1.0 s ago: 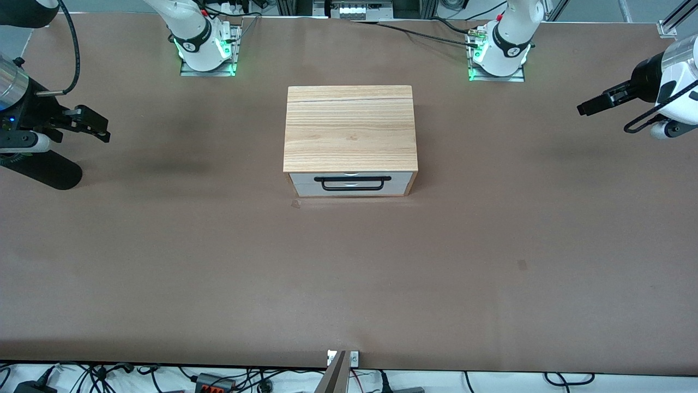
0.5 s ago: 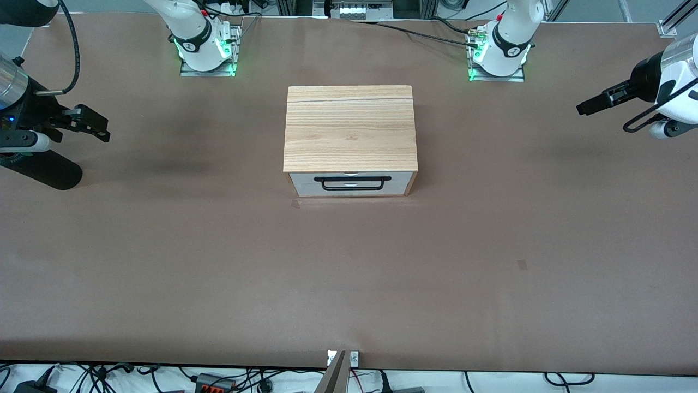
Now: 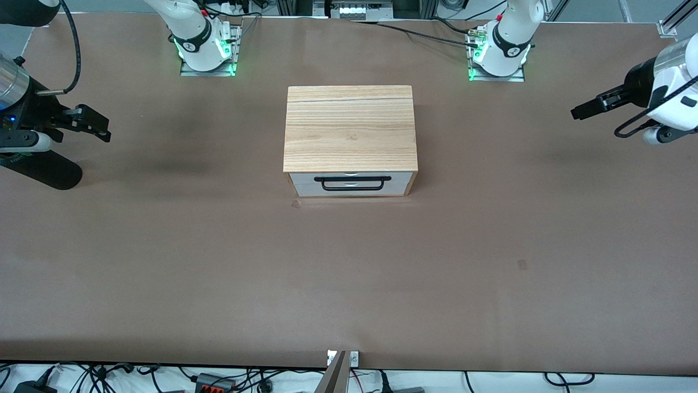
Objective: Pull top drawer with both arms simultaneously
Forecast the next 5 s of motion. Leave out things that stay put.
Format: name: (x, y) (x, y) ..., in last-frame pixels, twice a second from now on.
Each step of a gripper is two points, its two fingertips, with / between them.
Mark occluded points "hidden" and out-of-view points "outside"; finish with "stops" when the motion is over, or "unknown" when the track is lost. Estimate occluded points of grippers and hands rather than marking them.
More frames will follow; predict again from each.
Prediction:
robot's left gripper: (573, 114)/(609, 99) (547, 110)/(585, 93) (489, 125)/(523, 117) (440, 151)/(462, 154) (414, 163)/(428, 166) (386, 171)/(399, 176) (388, 181)/(401, 189) (370, 184)/(382, 193) (361, 183)/(370, 189) (363, 186)/(368, 189) (364, 188)/(367, 190)
robot's right gripper: (63, 138)/(106, 138) (110, 146)/(150, 141) (198, 161)/(223, 156) (249, 166)/(262, 154) (300, 190)/(302, 176) (317, 198)/(319, 183) (321, 201)/(322, 188) (324, 205)/(326, 195) (329, 196)/(330, 191) stops

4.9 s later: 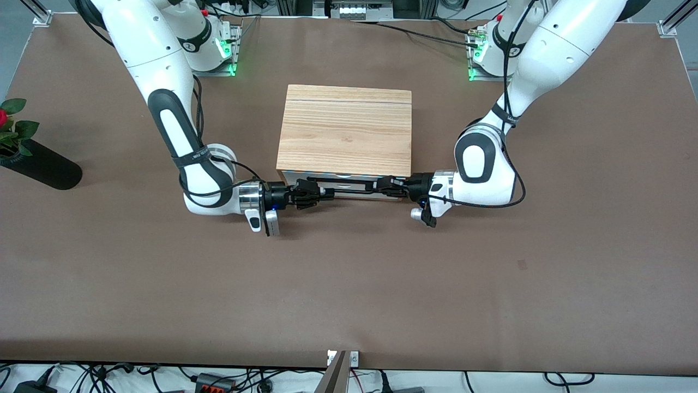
white-front top drawer with black handle: (344, 179) (344, 182) (344, 184) (344, 188) (344, 192) (344, 195) stops
robot's left gripper: (364, 187)/(367, 189) (364, 192)/(367, 194) (363, 195)/(366, 197) (363, 200)/(366, 202) (363, 213)/(366, 215) (364, 219)/(366, 220) (376, 229)/(387, 236) (394, 235)/(412, 247) (455, 205)/(482, 219) (528, 150)/(564, 161) (538, 111)/(579, 115)
robot's right gripper: (333, 195)/(334, 191) (335, 192)/(336, 189) (334, 194)/(335, 191) (334, 199)/(334, 197) (332, 212)/(333, 210) (329, 221)/(331, 218) (300, 244)/(306, 233) (273, 240)/(287, 230) (210, 215)/(239, 201) (129, 169)/(167, 154) (50, 139)/(94, 130)

